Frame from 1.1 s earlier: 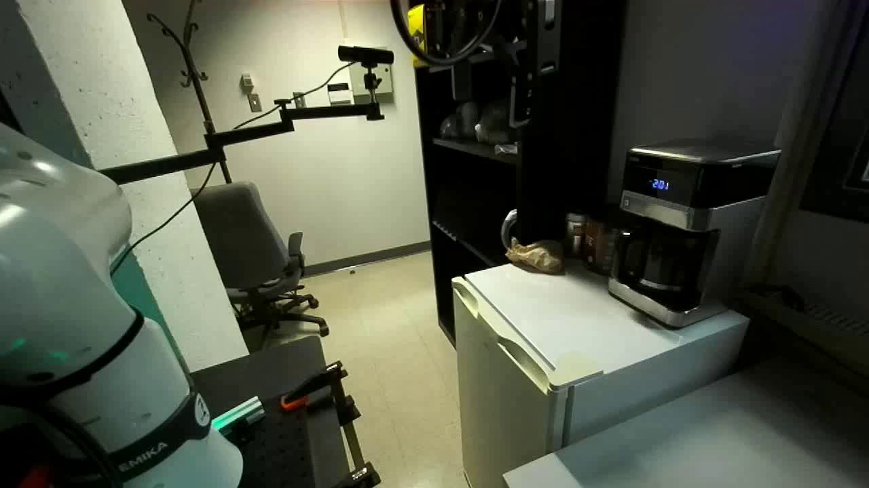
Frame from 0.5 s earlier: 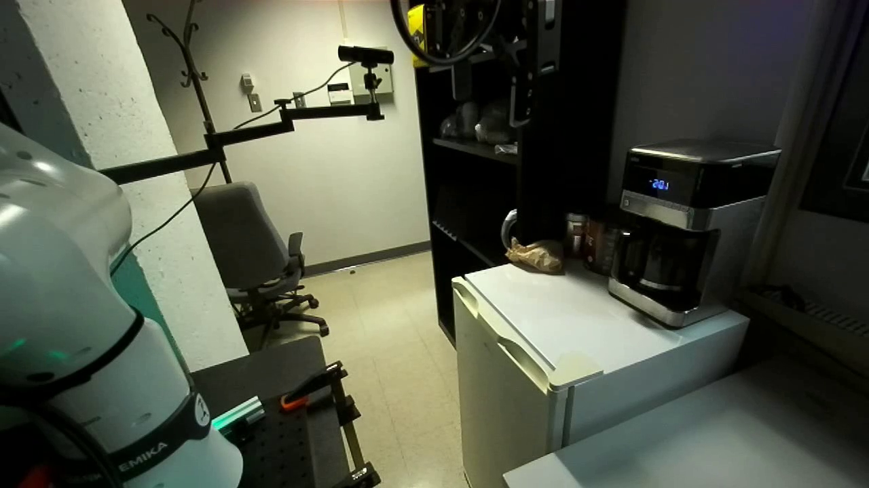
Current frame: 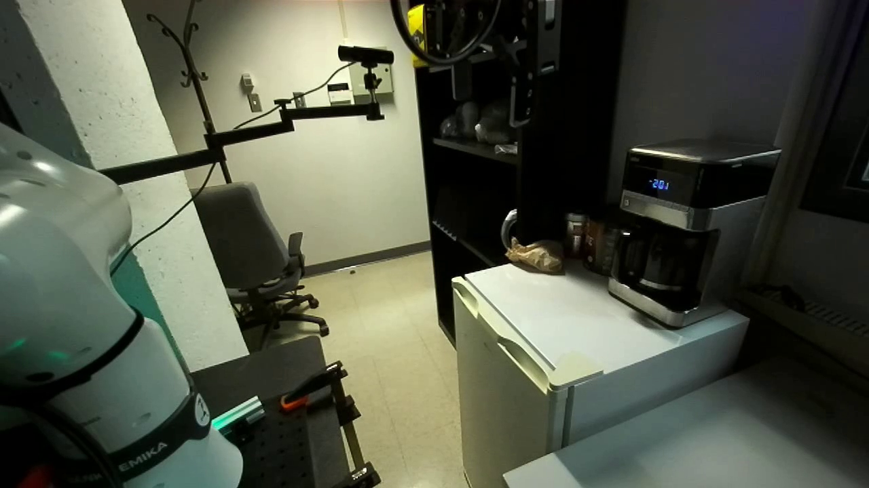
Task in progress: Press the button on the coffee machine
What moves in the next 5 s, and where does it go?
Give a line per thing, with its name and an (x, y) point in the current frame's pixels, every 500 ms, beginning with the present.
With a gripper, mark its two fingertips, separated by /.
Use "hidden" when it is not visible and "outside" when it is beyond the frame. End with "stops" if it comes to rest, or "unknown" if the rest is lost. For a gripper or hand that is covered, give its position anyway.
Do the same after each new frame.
gripper: (521, 126)/(468, 103) (526, 132)/(473, 109) (563, 144)/(504, 122) (596, 167)/(541, 147) (605, 185)/(582, 179) (610, 197)/(610, 197) (615, 203)/(615, 203) (626, 204)/(625, 204) stops

